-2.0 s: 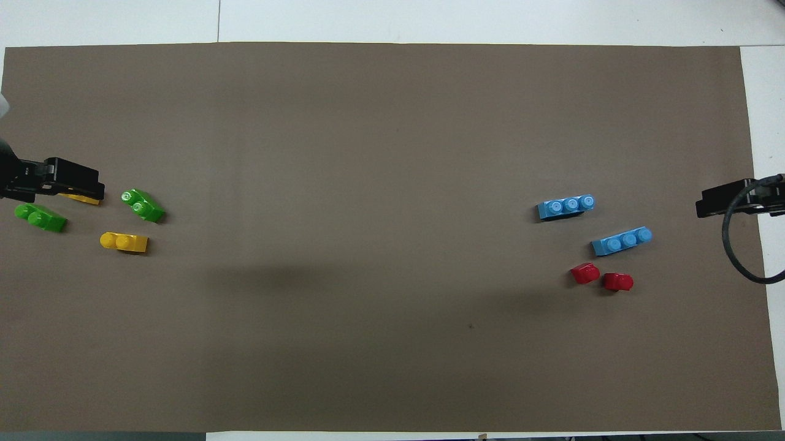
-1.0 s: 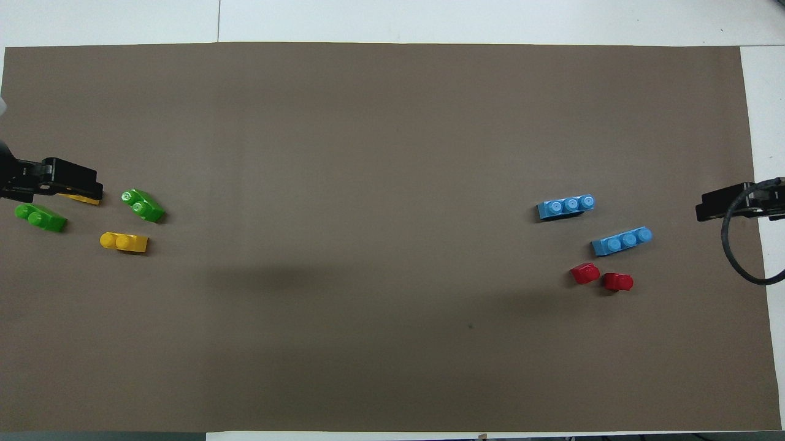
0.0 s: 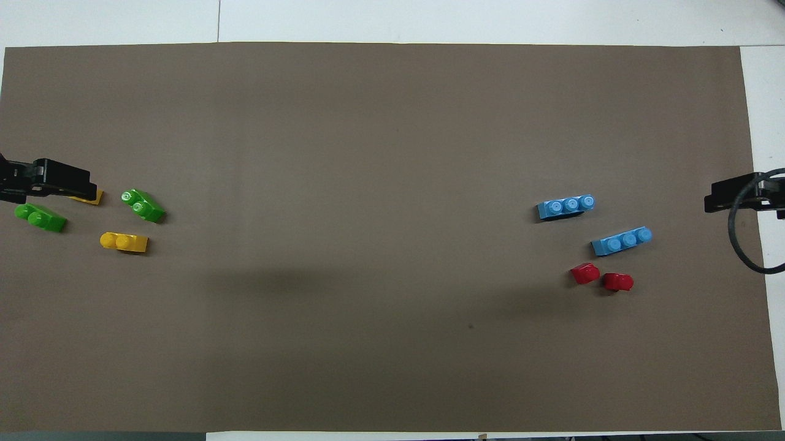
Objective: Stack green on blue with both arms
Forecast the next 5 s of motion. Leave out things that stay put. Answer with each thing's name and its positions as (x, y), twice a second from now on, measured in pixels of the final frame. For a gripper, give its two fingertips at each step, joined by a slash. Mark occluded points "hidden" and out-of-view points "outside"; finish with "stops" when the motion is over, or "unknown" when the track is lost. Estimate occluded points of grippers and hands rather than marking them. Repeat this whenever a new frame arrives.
robot's left gripper: (87, 191)/(21, 195) (89, 195)/(23, 199) (97, 194)/(36, 214) (105, 196)/(58, 234) (106, 199)/(66, 239) (108, 194)/(73, 234) (119, 180)/(91, 221) (130, 169)/(106, 208) (144, 172)/(117, 208) (148, 176)/(120, 210) (149, 180)/(121, 214)
robot's right gripper: (780, 211)/(711, 204) (753, 208)/(690, 192) (697, 210)/(647, 183) (667, 216)/(626, 182) (649, 218)/(615, 178) (642, 214)/(610, 175) (636, 214)/(607, 175) (621, 214)/(602, 170) (620, 214)/(606, 169) (612, 218)/(599, 174) (603, 221)/(592, 178)

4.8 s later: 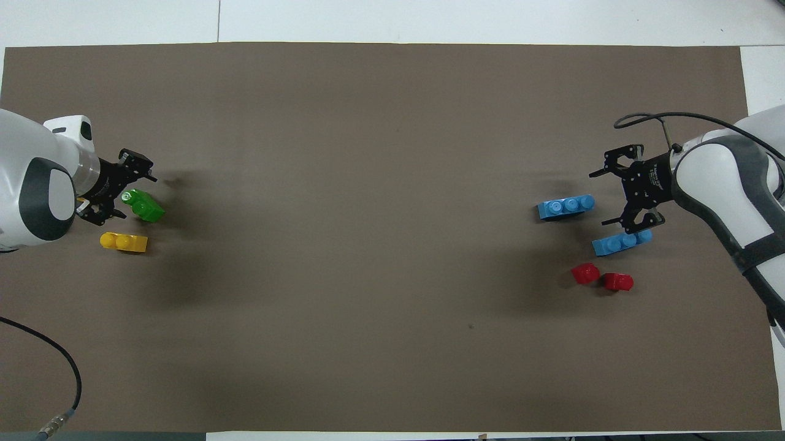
green toy brick: (142, 205) (142, 205) (144, 205) (145, 204) (146, 195) (153, 174) (201, 178) (252, 190) (280, 201) (304, 215) (324, 227)
long blue toy brick: (565, 207) (565, 207) (565, 207) (565, 207) (566, 207) (567, 208) (568, 200) (493, 209) (423, 227) (394, 239) (380, 248)
robot's left gripper: (148, 178)/(120, 212) (150, 181)/(122, 214) (145, 192)/(134, 205) (145, 192)/(135, 204) (146, 179)/(137, 193) (158, 157)/(155, 174) (207, 170)/(205, 187) (247, 184)/(246, 202) (271, 194)/(272, 212) (293, 208)/(294, 226) (319, 221)/(319, 239)
robot's right gripper: (604, 221)/(592, 177) (600, 220)/(589, 177) (593, 220)/(583, 178) (592, 222)/(582, 179) (588, 222)/(579, 188) (583, 213)/(579, 198) (584, 203)/(579, 187) (505, 214)/(499, 197) (431, 236)/(429, 219) (413, 249)/(411, 232) (392, 257)/(392, 240)

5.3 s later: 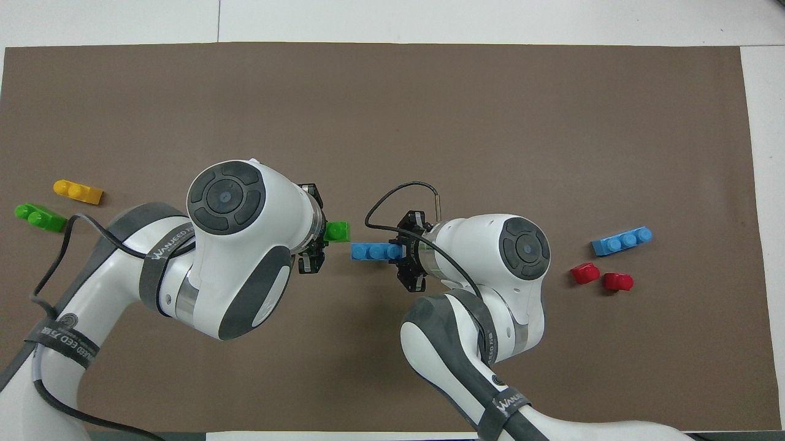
green toy brick: (330, 230) (342, 241) (352, 252) (356, 260) (360, 264) (364, 265) (367, 264) (366, 261) stops
robot's left gripper: (320, 223)/(321, 241) (329, 230)/(329, 247) (346, 246)/(346, 263) (348, 250)/(348, 267) (353, 255)/(353, 272) (357, 255)/(357, 272) (360, 254)/(360, 270) (357, 249)/(357, 266) (358, 249)/(358, 265) (342, 227)/(341, 270) (305, 204)/(305, 250)

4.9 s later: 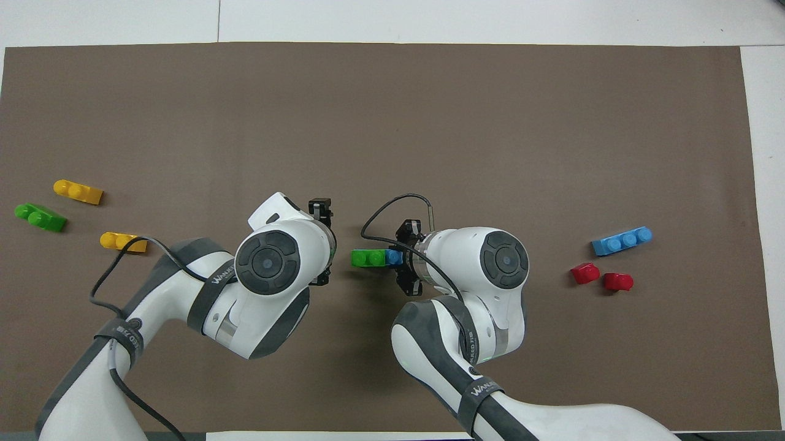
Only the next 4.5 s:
robot's left gripper: (312, 207)/(311, 253) (256, 179)/(250, 227) (218, 174)/(199, 220) (188, 174)/(148, 208) (159, 178)/(104, 192) (142, 179)/(82, 183) (135, 178)/(73, 179) (128, 170)/(68, 174) stops
robot's right gripper: (394, 270)/(395, 242) (412, 267)/(412, 227) (466, 257)/(457, 219) (555, 232)/(527, 200) (626, 210)/(578, 187) (674, 191)/(618, 179) (719, 211)/(655, 201) (724, 216)/(658, 207) (736, 210)/(669, 207) (746, 207)/(677, 207)

